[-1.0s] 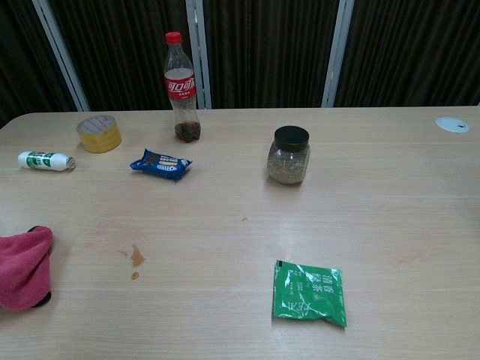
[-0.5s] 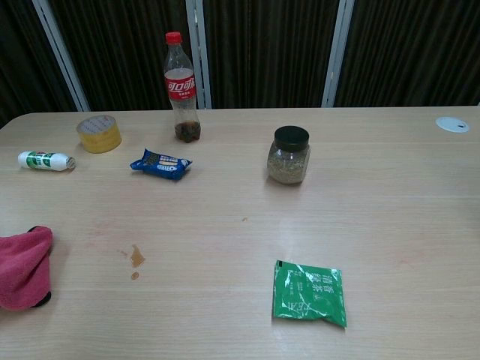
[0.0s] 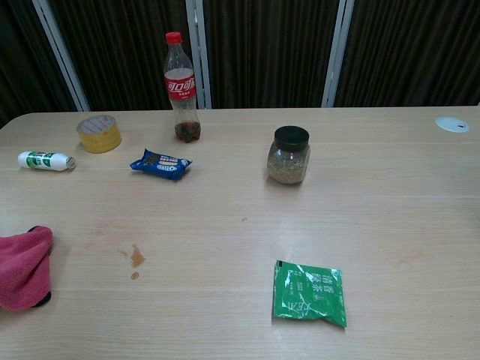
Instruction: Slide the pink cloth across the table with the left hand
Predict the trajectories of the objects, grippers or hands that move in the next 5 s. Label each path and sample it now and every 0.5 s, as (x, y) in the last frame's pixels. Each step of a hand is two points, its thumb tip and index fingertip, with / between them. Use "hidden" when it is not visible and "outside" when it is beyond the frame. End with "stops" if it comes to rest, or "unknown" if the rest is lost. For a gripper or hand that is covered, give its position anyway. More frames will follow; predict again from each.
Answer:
pink cloth: (21, 268) (21, 268) (21, 268) (22, 268) (28, 263) (69, 241) (144, 220) (137, 247) (85, 236) (63, 234) (117, 250)
left robot hand: outside outside outside (0, 260)/(5, 237) (7, 255)/(12, 235) (59, 225)/(71, 199) (137, 205)/(149, 178) (133, 245)/(144, 218) (65, 232)/(76, 208) (56, 231)/(66, 207) (132, 252)/(140, 225)

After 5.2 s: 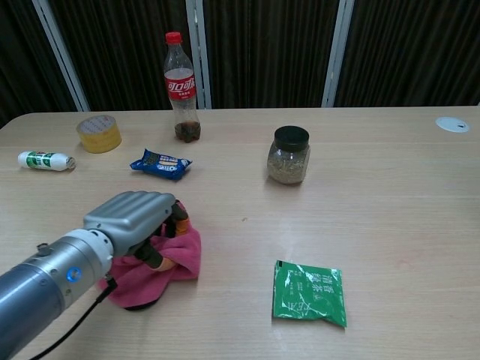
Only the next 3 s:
pink cloth: (152, 260) (165, 234) (121, 184) (90, 187) (82, 208) (81, 216) (81, 216)
left robot hand: (175, 265)/(181, 236) (173, 219)/(179, 194) (114, 164)/(119, 142) (67, 167)/(80, 126) outside outside outside

